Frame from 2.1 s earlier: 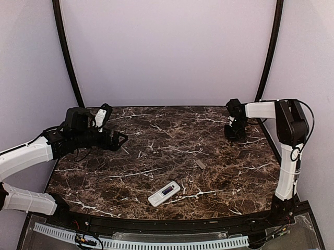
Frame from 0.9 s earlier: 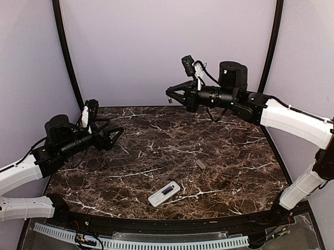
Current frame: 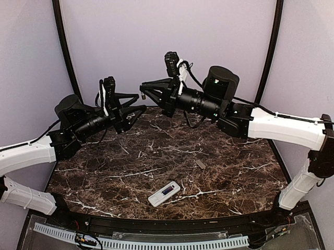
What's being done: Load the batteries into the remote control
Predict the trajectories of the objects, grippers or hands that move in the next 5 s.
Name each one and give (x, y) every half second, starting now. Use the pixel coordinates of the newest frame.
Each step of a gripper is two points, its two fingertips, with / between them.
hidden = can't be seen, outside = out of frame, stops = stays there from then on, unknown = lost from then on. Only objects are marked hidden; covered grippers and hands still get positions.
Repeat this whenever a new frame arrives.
small battery: (143, 95) (143, 96) (143, 97) (143, 99) (142, 102) (142, 105) (142, 106) (142, 108) (147, 115) (170, 112) (178, 117)
robot's left gripper: (138, 96)/(146, 107) (142, 94)/(147, 102) (145, 97)/(148, 101) (145, 101)/(146, 102) (142, 106)/(144, 108) (143, 107)/(144, 109) (143, 108)/(145, 110) (144, 110)/(145, 111) (141, 108)/(150, 121) (123, 101)/(138, 112) (123, 92)/(139, 94)
robot's right gripper: (141, 87)/(142, 87) (141, 88)/(142, 87) (141, 91)/(141, 91) (141, 91)/(148, 84) (149, 101)/(156, 97) (142, 106)/(147, 103) (141, 106)/(143, 105) (143, 107)/(144, 106) (147, 114)/(148, 113) (172, 110)/(173, 110) (179, 115)/(179, 115)

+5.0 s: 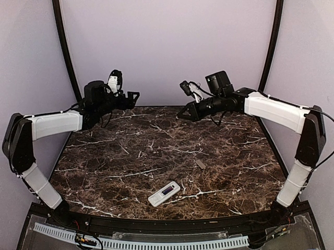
small battery: (177, 117) (180, 114) (183, 120) (187, 132) (182, 152) (181, 159) (183, 162) (183, 166) (173, 182) (169, 188) (169, 190)
robot's left gripper: (123, 92)/(139, 94) (111, 86)/(125, 88) (115, 83)/(127, 86) (136, 107)/(150, 114) (140, 160)/(153, 175) (135, 179)/(147, 195) (138, 179)/(151, 197) (139, 186)/(151, 204) (145, 191)/(155, 209) stops
robot's right gripper: (179, 115)/(179, 115) (180, 112)/(181, 112) (182, 114)/(183, 114) (189, 133)/(190, 133) (182, 154)/(183, 154) (179, 156)/(180, 156) (187, 158)/(188, 158) (184, 166)/(185, 166) (173, 182)/(173, 182) (169, 188)/(170, 188) (169, 188)/(170, 188)

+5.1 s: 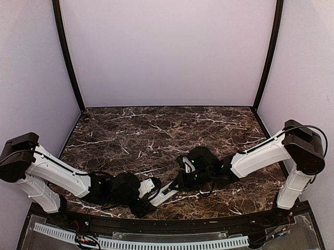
robot's right gripper: (170, 187)/(171, 188) (168, 190)/(169, 190) (170, 189)/(173, 189) (173, 188)/(177, 187) (173, 182)/(175, 182) (173, 187)/(175, 186) (172, 188)/(172, 188) (172, 188)/(172, 188) (173, 187)/(175, 187) (172, 180)/(172, 180) (171, 183)/(171, 183)

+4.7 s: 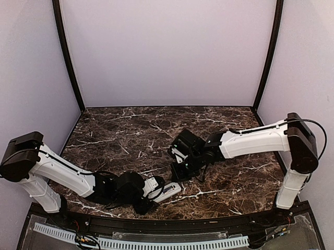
robot's left gripper: (151, 193)/(158, 205) (151, 193)/(158, 205) (151, 193)/(158, 205) (145, 192)/(153, 206) (142, 187)/(152, 202) (134, 179)/(147, 195) (132, 174)/(146, 190) stops
robot's right gripper: (172, 181)/(172, 181) (171, 187)/(171, 187) (169, 183)/(169, 183) (166, 178)/(166, 178) (165, 184)/(165, 184) (165, 190)/(165, 190) (178, 158)/(190, 156) (198, 166)/(211, 162) (202, 169)/(208, 166) (202, 169)/(205, 167) (200, 168)/(203, 166)

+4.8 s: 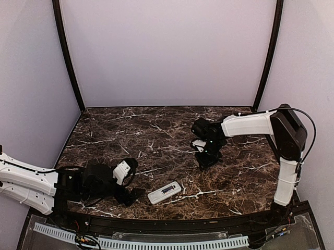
gray battery cover: (199, 164) (184, 160) (161, 158) (154, 157) (154, 157) (152, 155) (146, 141) (138, 118) (136, 107) stops
robot's left gripper: (131, 175)/(145, 191) (130, 167)/(145, 184) (134, 158)/(145, 166) (143, 160)/(152, 163) (143, 155)/(149, 156) (146, 153)/(147, 153) (142, 146)/(143, 146) (130, 111)/(130, 111) (127, 104)/(127, 104) stops
robot's right gripper: (201, 169)/(204, 167) (189, 166)/(192, 162) (167, 163)/(169, 159) (161, 164)/(162, 158) (159, 163)/(160, 158) (157, 161)/(158, 156) (157, 156)/(162, 142) (167, 117)/(173, 104) (147, 114)/(149, 108) (141, 110)/(141, 107) (138, 111)/(138, 111)

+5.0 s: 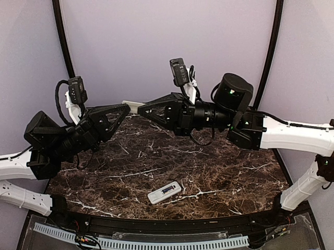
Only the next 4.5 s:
small battery: (168, 191) (168, 191) (168, 191) (168, 191) (169, 191) (172, 194) (175, 197) (177, 199) hidden hidden
white remote control: (164, 193) (164, 193) (164, 193) (164, 193) (165, 193) (168, 196) (171, 199) (173, 201) stops
gray battery cover: (136, 107) (135, 112) (165, 124) (172, 170) (174, 176) (180, 180) (181, 186) (178, 192) (178, 196) (178, 197)
robot's left gripper: (128, 105)/(128, 106) (127, 104)/(128, 113) (124, 127)/(136, 142) (140, 179)/(152, 198) (150, 188)/(161, 205) (160, 195)/(165, 205) (167, 198)/(171, 213) (158, 198)/(163, 214) stops
robot's right gripper: (138, 111)/(138, 111) (138, 115)/(138, 114) (169, 125)/(169, 125) (175, 169)/(175, 169) (178, 174)/(178, 174) (181, 176)/(182, 176) (189, 187)/(189, 187) (181, 192)/(181, 192) (180, 195)/(180, 195) (180, 195)/(180, 195)

